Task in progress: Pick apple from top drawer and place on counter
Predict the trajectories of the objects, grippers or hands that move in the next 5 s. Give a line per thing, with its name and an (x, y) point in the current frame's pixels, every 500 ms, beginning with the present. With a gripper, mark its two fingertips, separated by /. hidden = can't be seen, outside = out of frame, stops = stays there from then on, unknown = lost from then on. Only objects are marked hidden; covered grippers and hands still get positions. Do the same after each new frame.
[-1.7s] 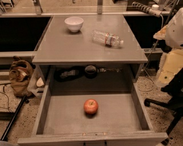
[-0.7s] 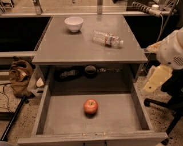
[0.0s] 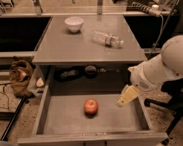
robot gripper: (118, 105)/(128, 69) (114, 108)/(125, 73) (110, 109)/(121, 76) (105, 111)/(116, 80) (101, 114)/(112, 85) (98, 115)/(109, 86) (92, 118)/(103, 88) (88, 119)/(98, 90) (87, 121)/(96, 92) (86, 119)/(93, 94) (86, 116)/(92, 96)

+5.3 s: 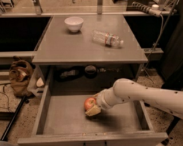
red apple: (91, 105) (100, 95) (112, 79) (107, 63) (106, 58) (102, 53) (97, 46) (95, 47) (93, 48) stops
robot gripper: (87, 113)/(92, 98) (94, 105)/(100, 88) (105, 90)/(112, 71) (102, 75)/(108, 55) (100, 70)/(107, 50) (96, 63)/(103, 45) (91, 55)/(98, 40) (90, 55)/(96, 41) (88, 55)/(94, 42) stops

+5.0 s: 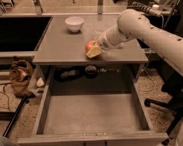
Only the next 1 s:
robot gripper: (87, 55)/(93, 41) (87, 56)/(95, 40) (87, 62)/(99, 36)

